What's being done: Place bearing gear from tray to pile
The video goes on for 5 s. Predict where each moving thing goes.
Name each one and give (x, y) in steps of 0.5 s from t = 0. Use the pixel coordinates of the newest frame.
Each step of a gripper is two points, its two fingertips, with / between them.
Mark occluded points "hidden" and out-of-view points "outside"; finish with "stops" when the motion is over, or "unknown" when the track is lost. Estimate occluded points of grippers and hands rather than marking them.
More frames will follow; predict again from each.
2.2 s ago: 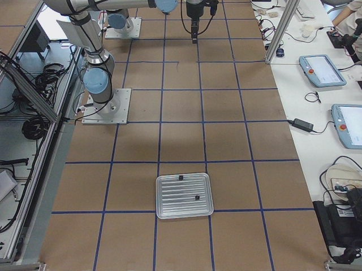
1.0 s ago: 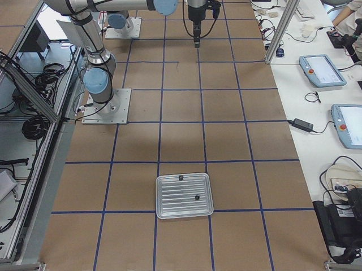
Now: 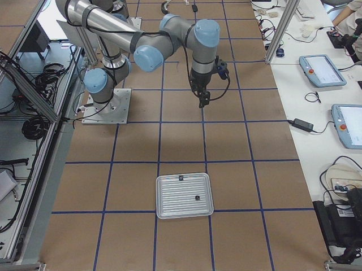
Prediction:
small black bearing gear: (197, 198) (197, 198) (197, 198) (197, 198) (197, 198) hidden hidden hidden (211, 177) (218, 133) (212, 98)
robot's right gripper: (195, 93)/(202, 108) (190, 135)/(200, 151) (193, 170)/(203, 186) (196, 185)/(205, 202) (195, 188)/(204, 204) (194, 189)/(202, 203) (194, 191)/(201, 202) (195, 193)/(198, 197) (201, 169)/(204, 174) (212, 110)/(214, 114) (211, 62)/(212, 65)

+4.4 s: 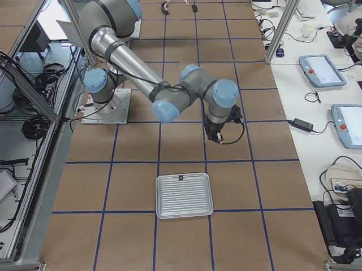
small black bearing gear: (220, 141) (214, 106) (207, 71) (202, 46) (199, 48) (198, 51) (196, 55) stops
robot's left gripper: outside outside outside outside outside outside (197, 11)/(196, 19) (200, 33)/(198, 41) (198, 45)/(195, 53) (197, 48)/(194, 55) (196, 50)/(194, 55)
robot's right gripper: (211, 125)/(213, 130) (213, 71)/(214, 74) (206, 46)/(206, 49) (201, 44)/(201, 47) (200, 45)/(200, 49) (206, 47)/(207, 53) (211, 67)/(215, 75) (203, 100)/(212, 110) (187, 137)/(202, 147) (185, 170)/(202, 173) (186, 179)/(202, 179)

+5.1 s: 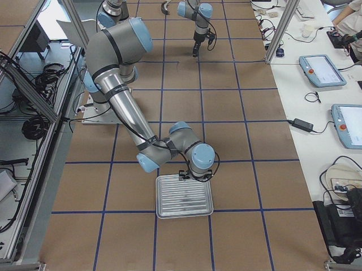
small black bearing gear: (195, 55) (198, 48) (201, 41) (204, 35) hidden hidden hidden hidden hidden hidden hidden
small black bearing gear: (181, 178) hidden hidden hidden hidden hidden hidden (196, 103) (196, 78) (194, 53) (193, 49)
robot's left gripper: (196, 50)/(194, 55) (195, 52)/(194, 56) (196, 52)/(195, 54) (203, 32)/(203, 34) (201, 9)/(201, 10) (187, 1)/(187, 2) (181, 0)/(181, 1) (181, 2)/(181, 3) (182, 0)/(181, 4) outside/(189, 1) outside/(198, 4)
robot's right gripper: (185, 179)/(202, 179) (177, 180)/(193, 181) (174, 180)/(189, 182) (174, 179)/(187, 181) (175, 179)/(184, 180) (178, 179)/(182, 180) (179, 172)/(183, 173) (189, 129)/(194, 131) (197, 74)/(200, 76) (192, 49)/(194, 51) (190, 45)/(192, 48)

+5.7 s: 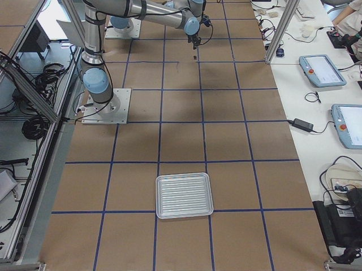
robot's left gripper: (199, 8)/(199, 15) (198, 13)/(197, 20) (197, 21)/(196, 28) (195, 37)/(193, 45) (195, 48)/(192, 56) (195, 52)/(192, 58) (194, 55)/(193, 57) (197, 48)/(196, 50) (202, 23)/(201, 24) (195, 4)/(195, 5) (185, 0)/(185, 2)
robot's right gripper: (190, 42)/(195, 48) (195, 33)/(202, 42) (198, 35)/(202, 46) (195, 35)/(197, 47) (196, 36)/(196, 48) (198, 37)/(198, 48) (198, 33)/(197, 44) (199, 32)/(199, 43) stops

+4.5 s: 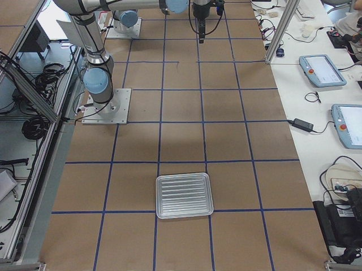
robot's left gripper: (195, 3)/(194, 5) (185, 1)/(184, 2) (184, 3)/(184, 4) (183, 4)/(183, 5) (183, 4)/(183, 5) outside/(183, 2) outside outside outside outside outside

